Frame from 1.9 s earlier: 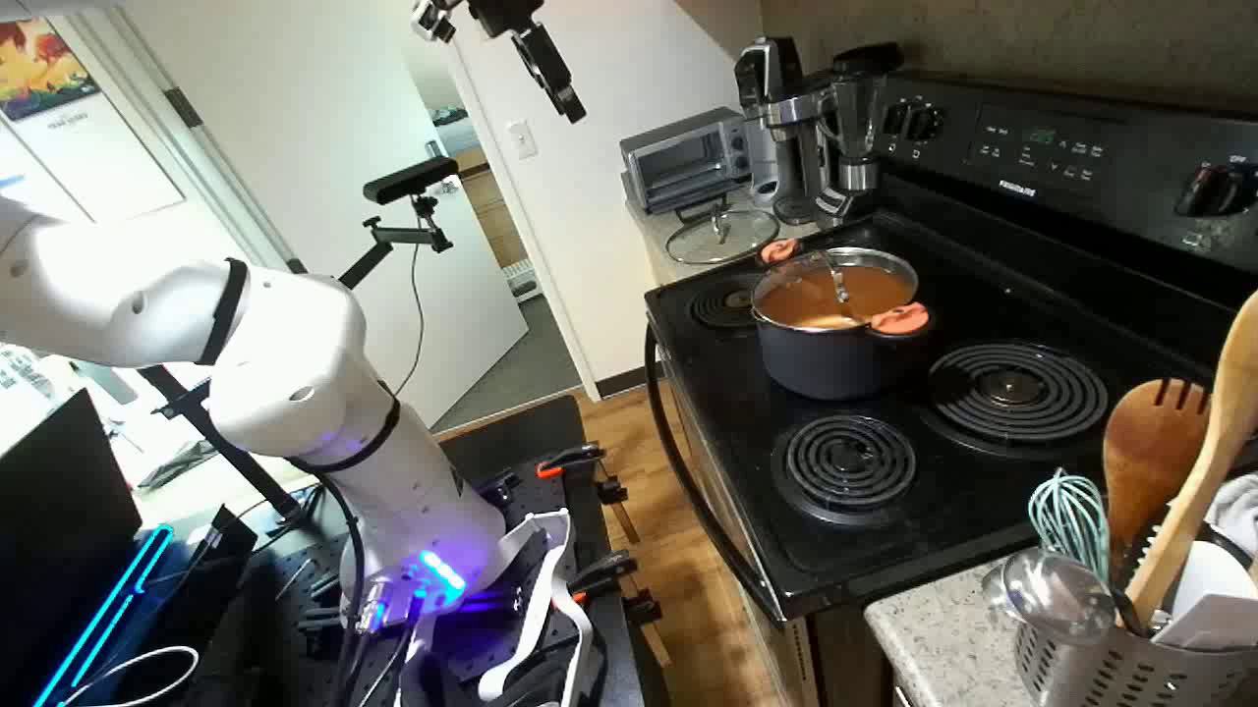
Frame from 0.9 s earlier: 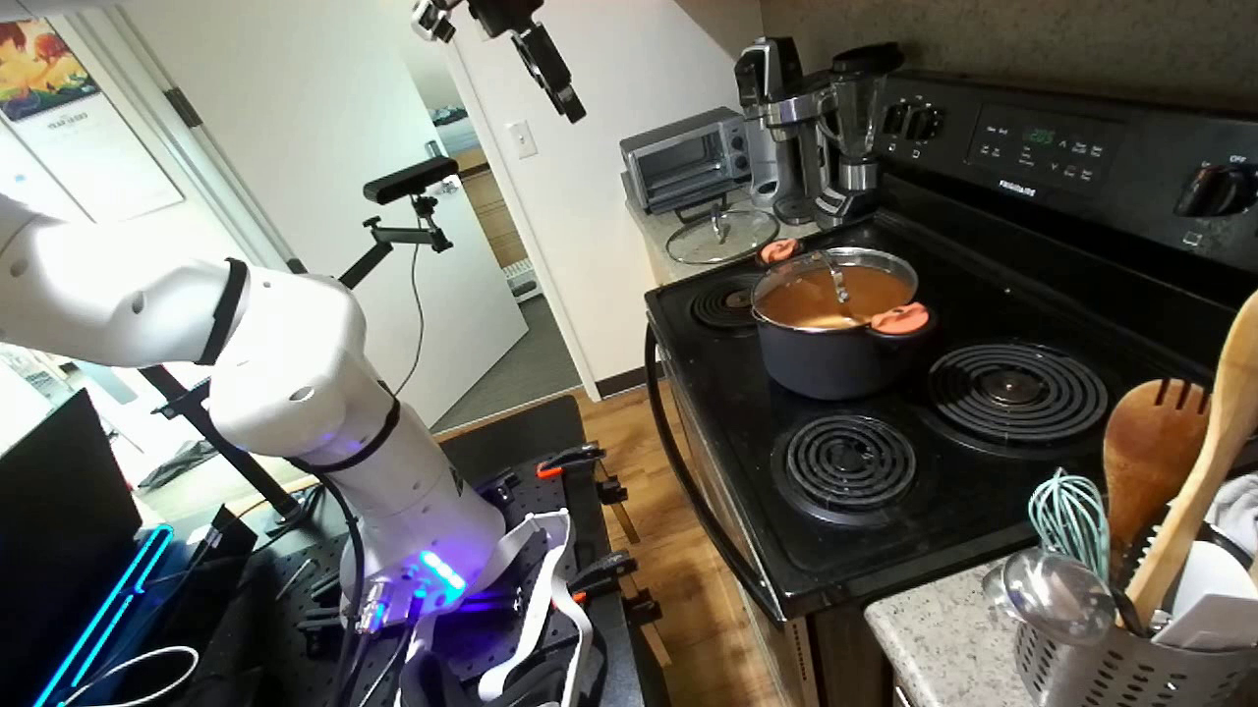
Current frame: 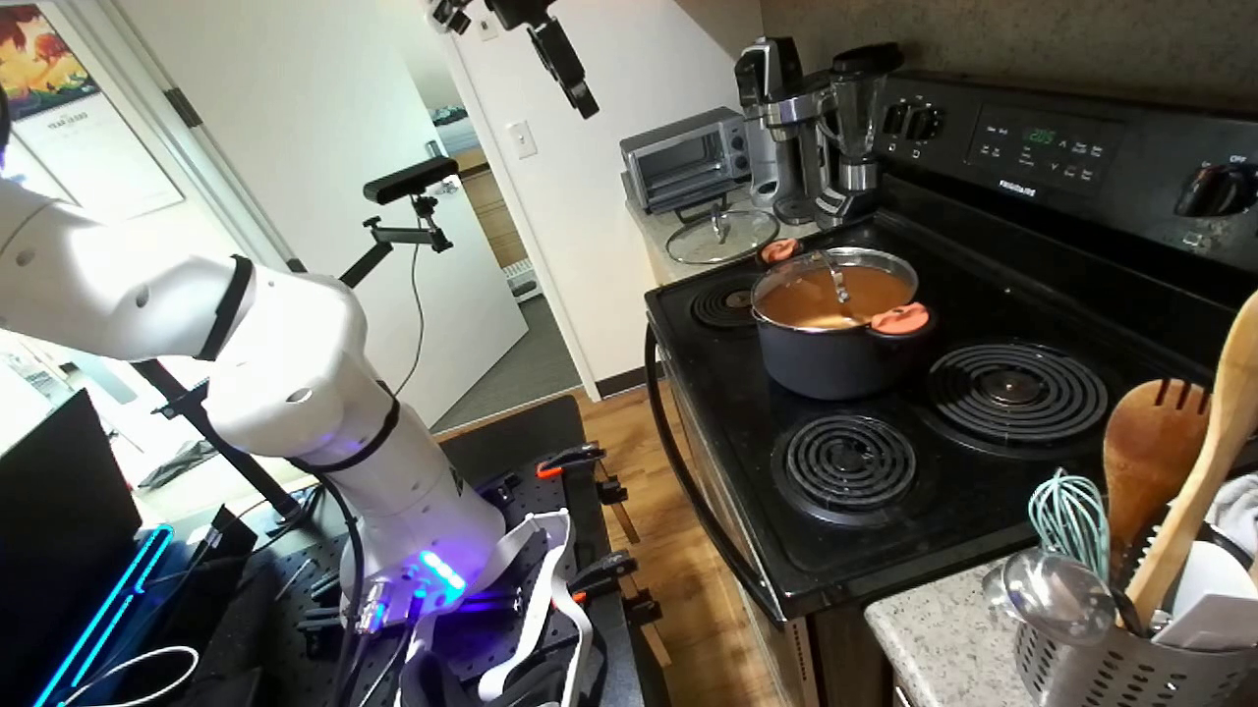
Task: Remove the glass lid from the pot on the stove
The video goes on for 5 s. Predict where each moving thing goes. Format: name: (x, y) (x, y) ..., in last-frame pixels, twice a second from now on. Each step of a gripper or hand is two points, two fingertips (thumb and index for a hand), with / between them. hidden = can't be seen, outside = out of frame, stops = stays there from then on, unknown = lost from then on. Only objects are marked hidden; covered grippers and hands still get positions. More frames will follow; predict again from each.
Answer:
gripper: (594, 113)/(581, 104) (642, 116)/(629, 104) (701, 148)/(685, 134) (716, 165)/(690, 155) (713, 174)/(678, 167) (713, 174)/(678, 167) (760, 158)/(709, 162) (827, 189)/(760, 197) (828, 207)/(756, 216) (805, 219)/(736, 227) (804, 222)/(735, 230)

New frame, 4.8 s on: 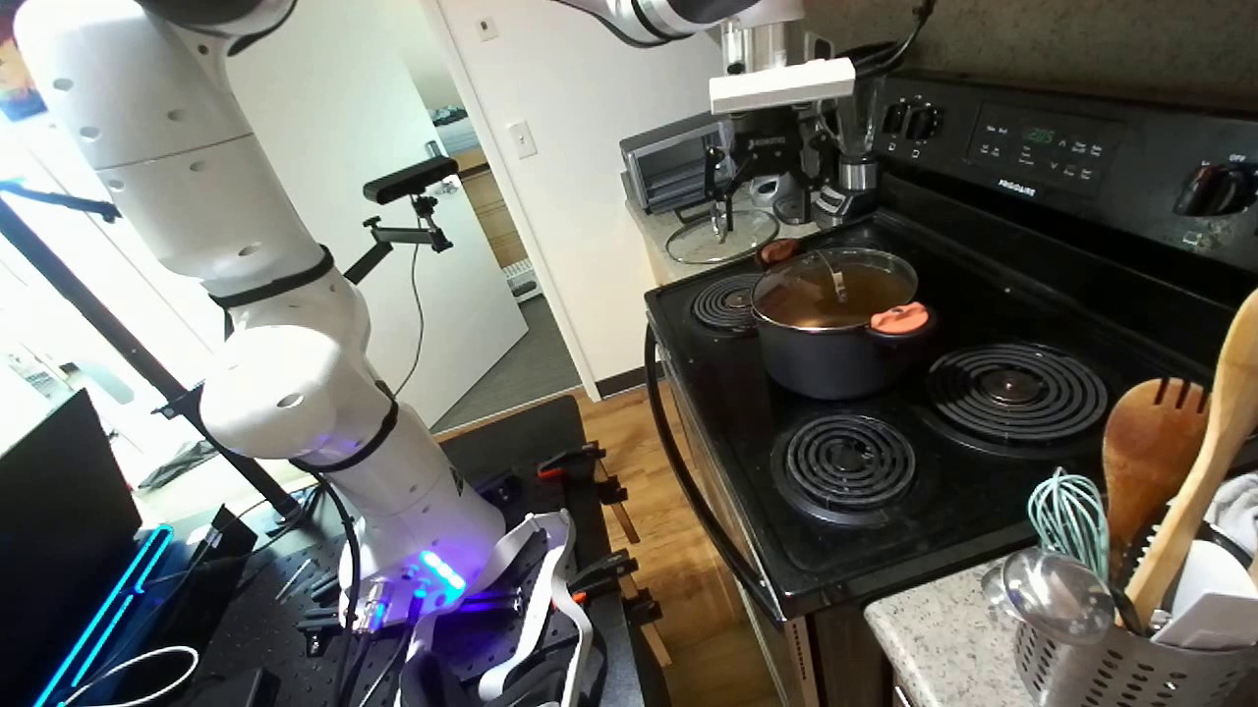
gripper: (804, 222)/(735, 230) (812, 221)/(743, 229) (844, 218)/(778, 229) (862, 242)/(799, 256) (873, 245)/(811, 262) (881, 243)/(820, 263) (863, 250)/(805, 268) (848, 248)/(790, 264) (843, 248)/(785, 261) (851, 248)/(793, 264) (859, 253)/(801, 270)

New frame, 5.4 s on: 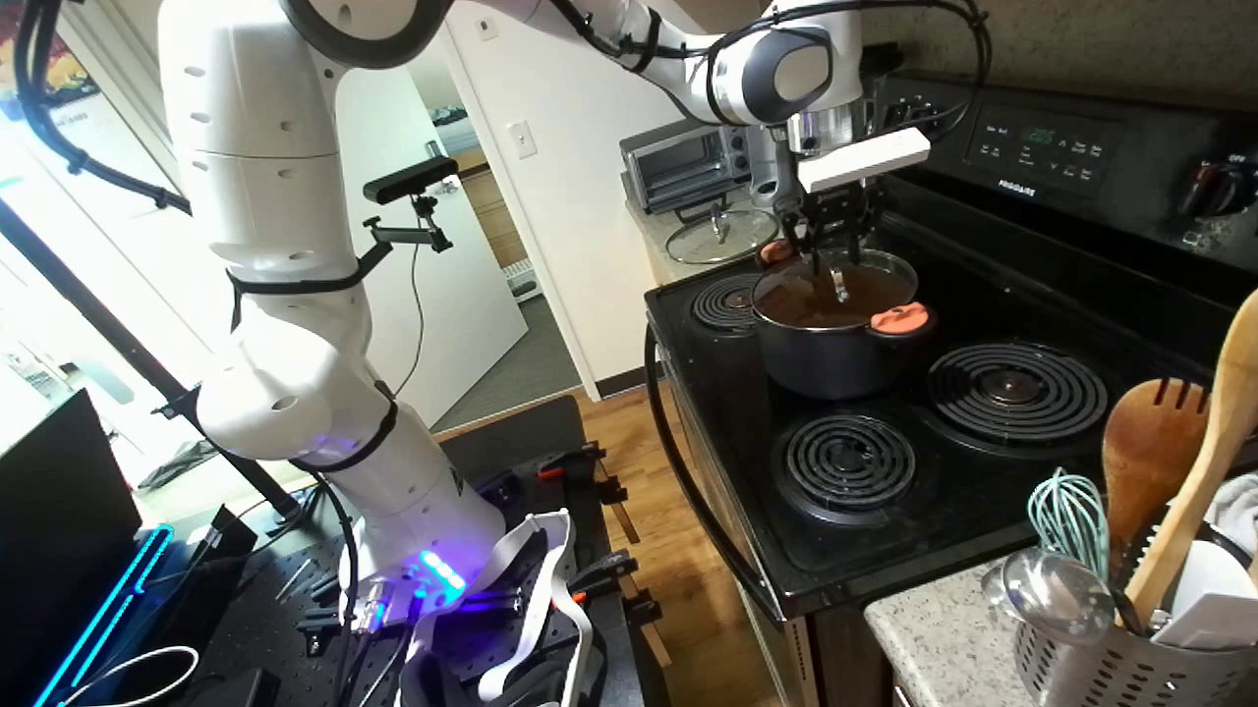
glass pot lid with metal handle: (835, 289) (841, 287) (839, 285) (832, 266) (824, 250) (797, 240) (766, 242) (745, 255) (719, 247) (700, 245) (681, 264)
gripper: (855, 262)/(817, 273) (839, 269)/(829, 272) (837, 267)/(828, 270) (830, 245)/(820, 249) (823, 228)/(814, 232) (792, 214)/(784, 218) (762, 217)/(755, 221) (739, 231)/(733, 235) (715, 221)/(710, 225) (695, 222)/(691, 225) (678, 240)/(675, 243)

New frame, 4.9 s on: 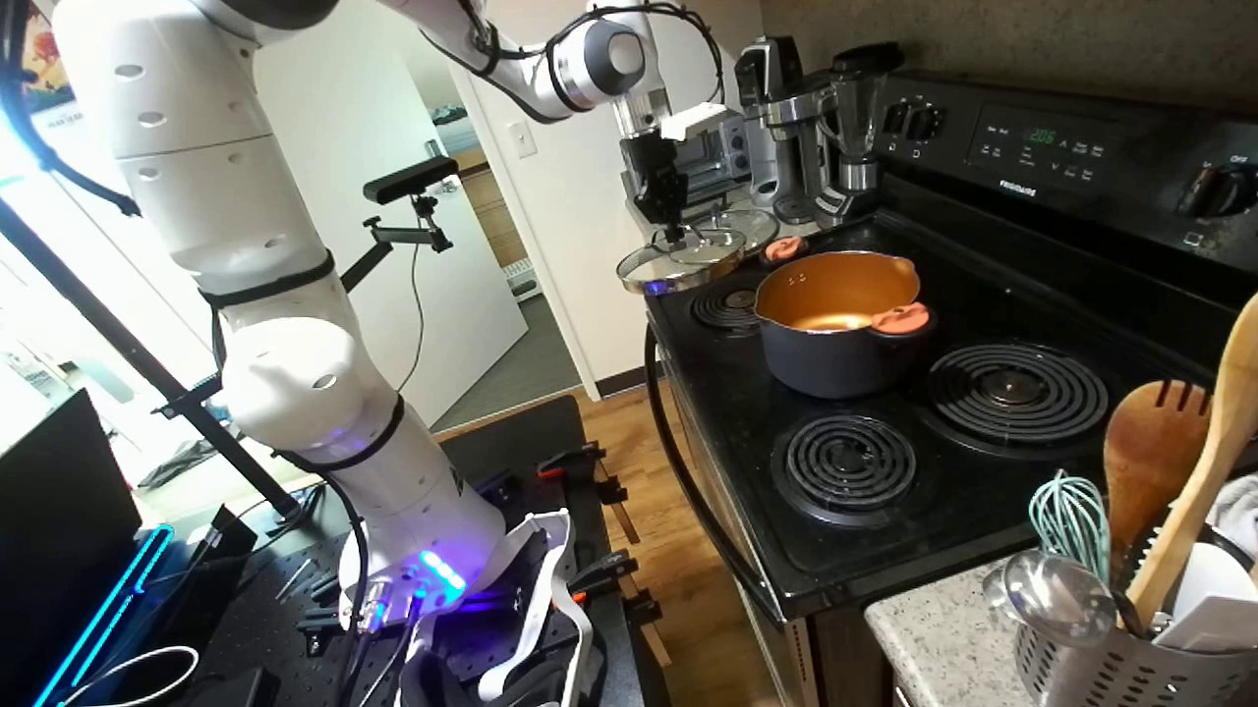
glass pot lid with metal handle: (680, 261) (684, 280) (692, 297) (692, 297) (690, 303) (693, 296) (702, 293) (709, 294) (713, 294) stops
human hand: outside outside outside outside outside outside outside outside outside (157, 355)/(171, 348) (110, 372)/(121, 375)
gripper: (678, 238)/(674, 241) (683, 257)/(679, 260) (689, 274)/(686, 276) (689, 274)/(686, 277) (687, 285)/(683, 287) (689, 275)/(685, 279) (699, 274)/(696, 278) (707, 273)/(704, 276) (715, 270)/(713, 274) stops

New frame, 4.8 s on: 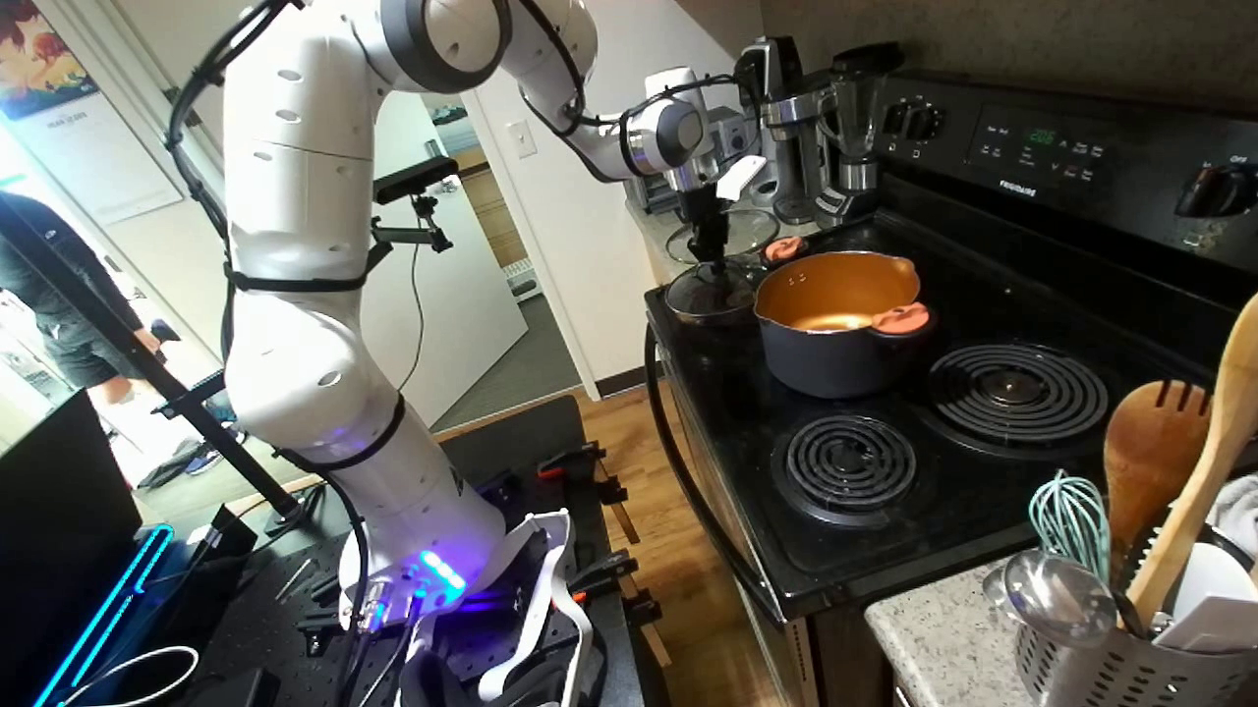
human hand: (151, 359)/(163, 359) (58, 390)/(68, 396) (100, 412)/(114, 418) outside outside outside outside outside outside outside outside
gripper: (721, 270)/(718, 273) (728, 277)/(726, 281) (736, 280)/(734, 283) (738, 281)/(735, 284) (740, 277)/(735, 284) (745, 257)/(730, 277) (727, 228)/(710, 250) (678, 180)/(656, 200) (653, 167)/(627, 179) (658, 168)/(631, 178) (666, 171)/(640, 180)

